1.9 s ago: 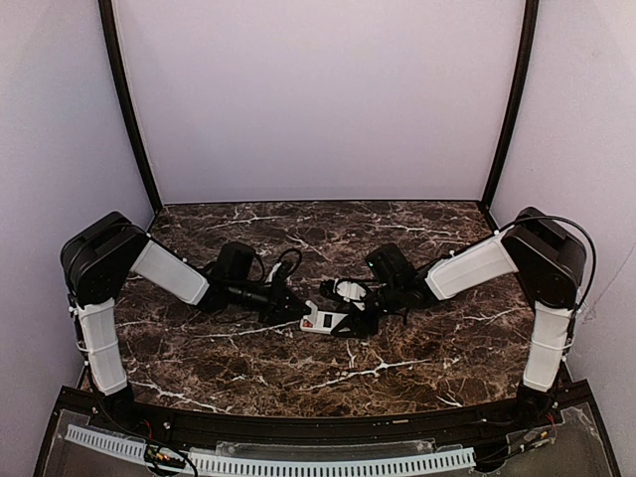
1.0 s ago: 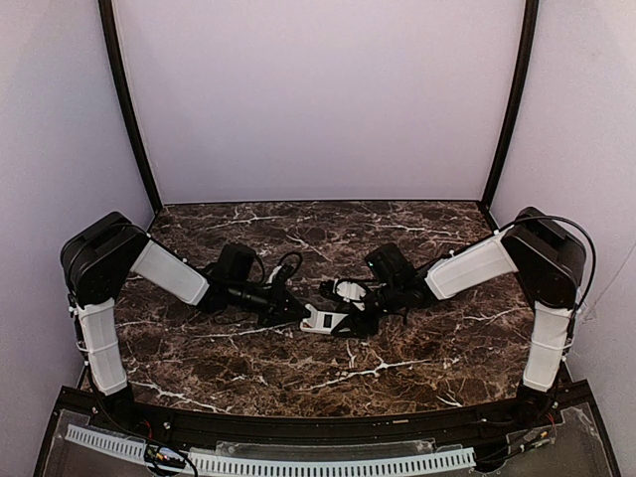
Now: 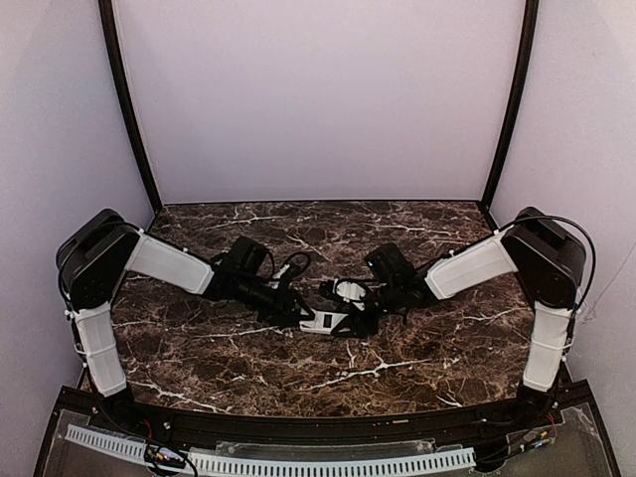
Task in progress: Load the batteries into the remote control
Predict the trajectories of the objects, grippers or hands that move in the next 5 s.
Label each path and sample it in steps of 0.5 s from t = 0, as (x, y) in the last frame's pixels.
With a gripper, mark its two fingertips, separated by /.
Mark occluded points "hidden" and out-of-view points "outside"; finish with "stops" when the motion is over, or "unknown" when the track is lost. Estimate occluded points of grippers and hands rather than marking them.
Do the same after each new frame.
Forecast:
robot's left gripper: (303, 321)/(312, 316) (293, 324)/(306, 321) (292, 323)/(301, 322) (299, 320)/(306, 319) (300, 322)/(303, 321) (301, 322)/(303, 322) (302, 321)/(305, 321) (299, 325)/(309, 323) (283, 306)/(299, 305) (297, 316)/(307, 317) (303, 320)/(309, 321)
robot's right gripper: (334, 332)/(338, 313) (334, 332)/(337, 314) (334, 332)/(337, 314) (334, 332)/(337, 314) (334, 332)/(337, 314) (334, 333)/(337, 314) (334, 333)/(336, 315) (336, 333)/(340, 311) (347, 320)/(361, 289) (349, 305)/(362, 280) (343, 303)/(354, 284)

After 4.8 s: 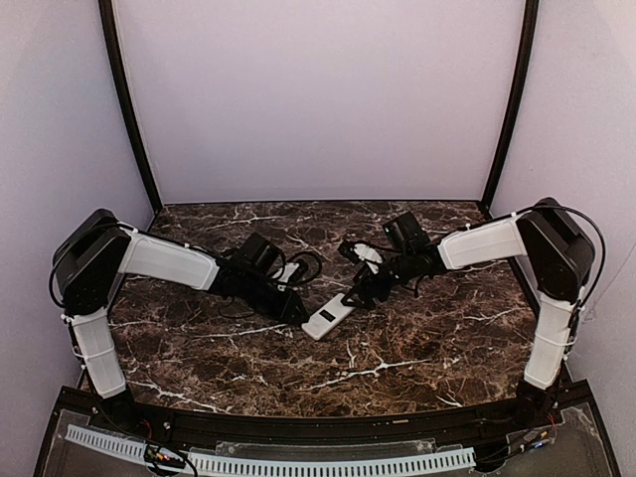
white remote control with red face: (328, 316) (328, 316) (328, 316) (328, 316) (328, 316) (329, 317) (334, 318) (345, 286) (354, 266) stops
white battery cover: (316, 326) (316, 326) (316, 326) (316, 326) (316, 326) (317, 327) (322, 329) (332, 302) (341, 287) stops
robot's left gripper: (301, 318)/(308, 320) (306, 321)/(310, 322) (311, 317)/(316, 319) (297, 308)/(319, 319) (315, 306)/(339, 323) (319, 310)/(336, 323) (325, 311)/(341, 323) (335, 280)/(348, 286) (348, 267)/(355, 272) stops
robot's right gripper: (344, 302)/(356, 281) (343, 306)/(351, 293) (341, 307)/(347, 297) (339, 305)/(350, 289) (371, 251)/(389, 235) (382, 246)/(397, 235) (387, 248)/(398, 244) (391, 253)/(394, 248) (382, 250)/(375, 245) (368, 244)/(360, 240) (362, 244)/(355, 242)

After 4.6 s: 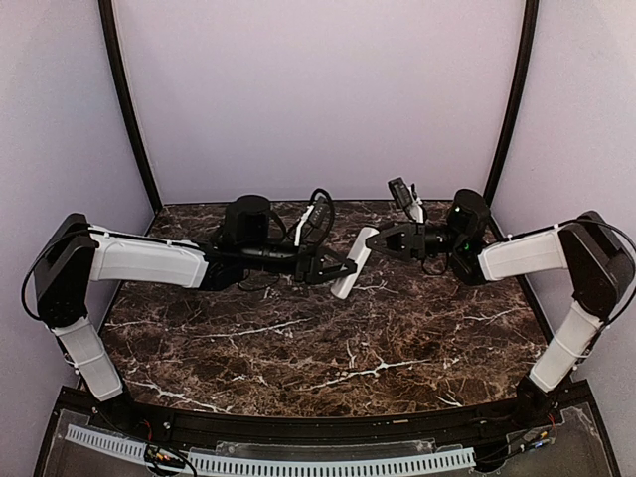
white remote control with red face: (355, 262) (353, 263) (348, 268) (345, 287) (357, 317) (360, 321) (362, 325) (359, 327) (355, 331) (351, 333) (347, 334)
robot's left gripper: (350, 265)/(355, 269) (347, 265)/(352, 269) (311, 248)/(324, 252) (263, 248)/(286, 243) (259, 257)/(283, 252) (256, 260)/(282, 257) (254, 262)/(280, 259) (247, 265)/(276, 262) (246, 267)/(274, 263) (244, 264)/(273, 262) (241, 261)/(271, 261)
robot's right gripper: (366, 243)/(359, 240) (362, 244)/(355, 242) (353, 241)/(353, 240) (332, 271)/(345, 263) (337, 309)/(351, 295) (342, 324)/(355, 310) (328, 324)/(351, 301) (373, 284)/(400, 270) (383, 319)/(410, 298) (364, 341)/(390, 315) (360, 324)/(387, 304)

